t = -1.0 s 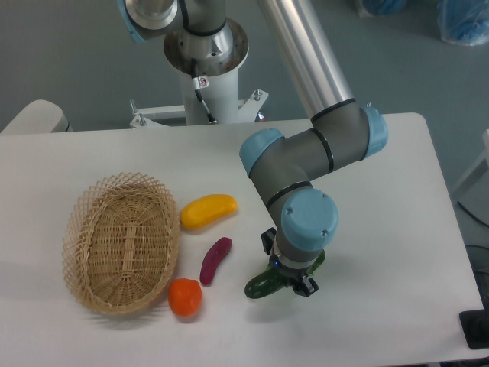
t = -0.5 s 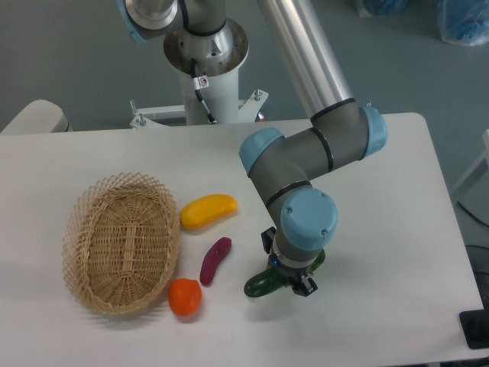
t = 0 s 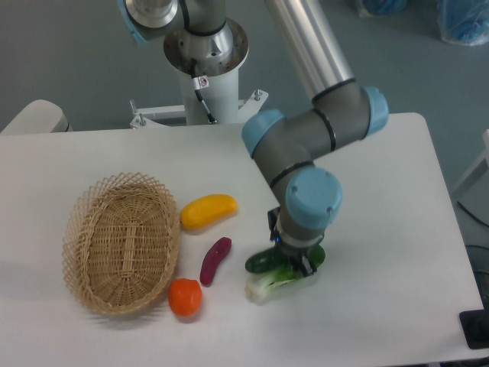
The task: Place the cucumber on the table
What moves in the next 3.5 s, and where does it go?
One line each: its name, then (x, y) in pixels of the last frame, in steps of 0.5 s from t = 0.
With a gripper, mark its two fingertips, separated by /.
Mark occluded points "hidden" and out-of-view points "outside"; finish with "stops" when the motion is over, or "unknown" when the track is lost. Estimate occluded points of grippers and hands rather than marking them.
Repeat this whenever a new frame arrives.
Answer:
dark green cucumber: (283, 258) (286, 213) (276, 188) (251, 175) (245, 176) (241, 181) stops
gripper: (285, 259)/(284, 256) (285, 217)/(284, 214) (276, 191)/(275, 187) (248, 179)/(248, 174) (244, 186)/(244, 172) (244, 196)/(242, 161) (261, 209)/(258, 172) (289, 233)/(282, 194)

